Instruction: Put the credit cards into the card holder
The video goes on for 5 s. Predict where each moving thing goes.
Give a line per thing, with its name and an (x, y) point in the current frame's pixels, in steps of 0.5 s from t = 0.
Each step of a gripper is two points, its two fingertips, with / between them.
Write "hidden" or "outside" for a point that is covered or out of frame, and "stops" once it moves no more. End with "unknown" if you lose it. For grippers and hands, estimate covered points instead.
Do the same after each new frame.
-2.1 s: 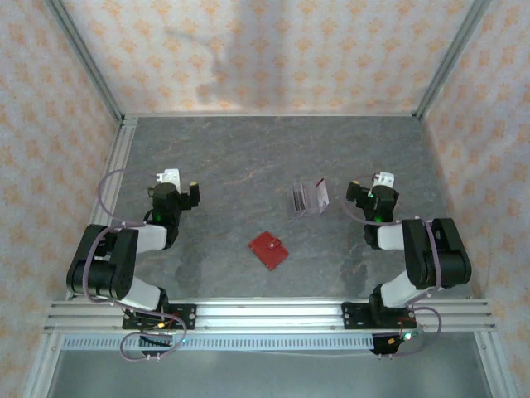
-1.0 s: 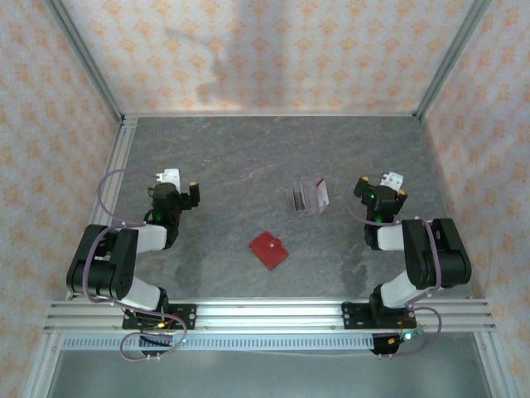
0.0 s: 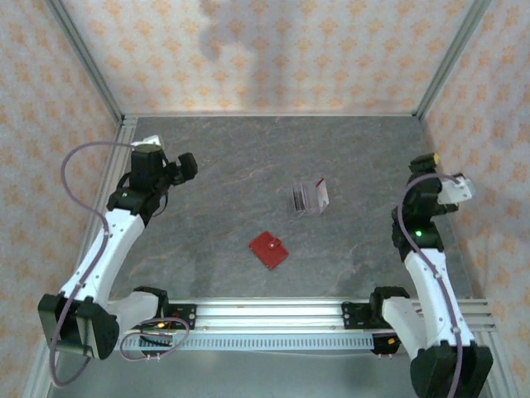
red card holder wallet: (268, 250) (268, 250) (268, 250) (271, 248) (285, 236) (289, 230) stops
robot's left gripper: (158, 169)/(188, 159) (205, 220)/(231, 210) (236, 246)/(254, 238) (247, 248)/(256, 243) (263, 234)/(268, 232) (270, 221)/(275, 219) (269, 225)/(276, 223) stops
robot's right gripper: (435, 159)/(450, 190) (372, 144)/(403, 162) (332, 157)/(367, 164) (298, 202)/(327, 197) (299, 224)/(316, 221) (291, 230)/(305, 227) (294, 232)/(307, 230) (292, 235)/(302, 233) (287, 228)/(296, 226) stops

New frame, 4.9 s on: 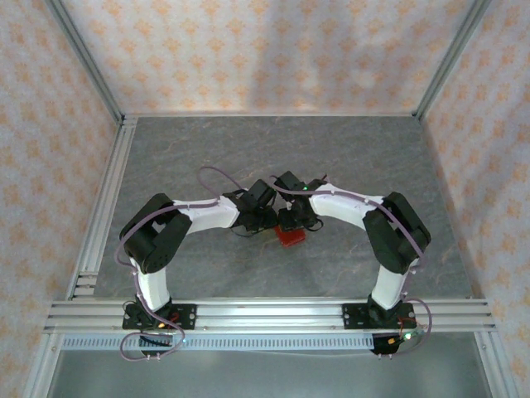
red card holder wallet: (289, 230) (289, 230) (282, 235) (281, 239) (283, 241) (284, 243) stops
robot's left gripper: (268, 226)/(274, 223) (269, 225)/(275, 223) (269, 226)/(275, 224) (271, 229)/(277, 228) (271, 231)/(277, 230) stops
robot's right gripper: (286, 228)/(298, 225) (293, 224)/(294, 224) (291, 234)/(291, 234) (300, 243)/(301, 243) (314, 235)/(324, 237) (291, 227)/(295, 228) (293, 238)/(300, 240) (291, 238)/(298, 240) (294, 238)/(296, 239) (294, 236)/(294, 236) (284, 230)/(284, 230)

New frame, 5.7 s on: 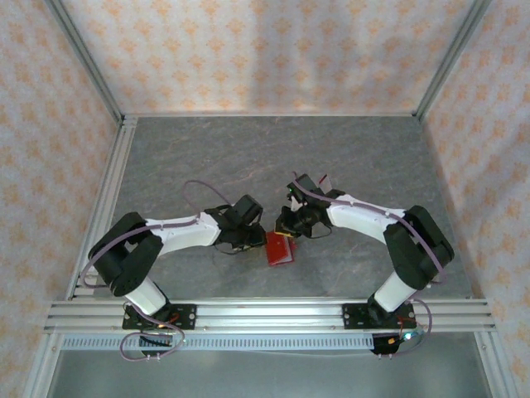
red card holder wallet: (280, 248) (288, 244) (291, 239) (288, 238) (279, 241) (274, 243) stops
robot's left gripper: (257, 243)/(264, 241) (250, 244)/(255, 242) (249, 245)/(254, 243) (231, 248)/(236, 247) (223, 253)/(230, 251) (228, 249)/(235, 246) (256, 240)/(261, 239) (261, 243)/(261, 243) stops
robot's right gripper: (277, 231)/(280, 232) (286, 227)/(287, 227) (281, 222)/(281, 222) (268, 224)/(272, 223) (248, 233)/(263, 232) (251, 237)/(262, 238) (259, 232)/(262, 233) (262, 231)/(262, 231) (261, 220)/(266, 221) (279, 222)/(288, 222) (282, 231)/(292, 229)

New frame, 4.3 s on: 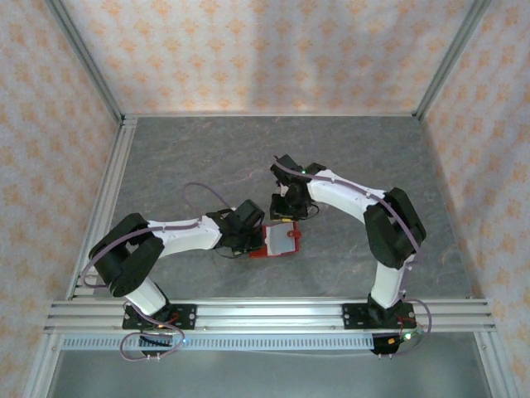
robot's left gripper: (259, 245)/(259, 245) (258, 245)/(258, 245) (258, 245)/(258, 245) (258, 245)/(258, 245) (258, 245)/(258, 245) (258, 245)/(258, 245) (258, 245)/(258, 245) (258, 245)/(258, 245) (258, 246)/(258, 246) (254, 249)/(254, 249) (248, 251)/(248, 251)
robot's right gripper: (275, 219)/(283, 219) (277, 227)/(286, 226) (284, 235)/(294, 233) (285, 231)/(296, 229) (281, 232)/(292, 229) (281, 235)/(292, 232) (282, 234)/(288, 233) (281, 233)/(281, 233) (271, 237)/(274, 237) (262, 238)/(271, 237) (252, 237)/(263, 237)

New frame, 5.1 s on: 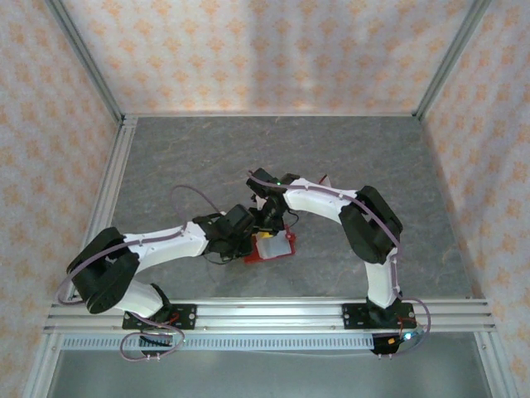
black credit card: hidden hidden (302, 198) (302, 198) (302, 198) (302, 198) (302, 198) (302, 198) (303, 196) (299, 193) (288, 205)
robot's left gripper: (247, 250)/(248, 250) (234, 251)/(236, 250) (220, 249)/(231, 245) (232, 242)/(245, 238) (236, 243)/(248, 240) (235, 247)/(246, 245) (236, 247)/(246, 245) (235, 248)/(246, 246) (236, 247)/(246, 245) (235, 243)/(248, 240) (241, 240)/(253, 238)
robot's right gripper: (249, 236)/(260, 236) (240, 229)/(252, 231) (230, 208)/(242, 209) (290, 185)/(296, 186) (295, 186)/(302, 186) (296, 193)/(304, 192) (294, 197)/(300, 196) (299, 196)/(300, 195) (302, 194)/(302, 194) (302, 186)/(302, 186) (286, 207)/(286, 207)

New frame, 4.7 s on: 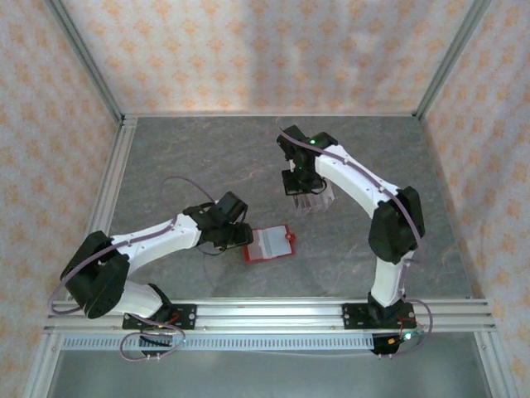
black credit card: (296, 192) (283, 213) (272, 229) (269, 232) (267, 235) (266, 240) (266, 245) (267, 247) (265, 248) (261, 248) (258, 248)
robot's right gripper: (297, 192)/(297, 192) (281, 215)/(281, 215) (278, 229)/(278, 229) (275, 230)/(275, 230) (272, 233)/(273, 233) (272, 238)/(273, 238) (273, 244)/(273, 244) (274, 246)/(274, 246) (273, 249)/(273, 249) (269, 247)/(269, 247) (266, 248)/(266, 248)

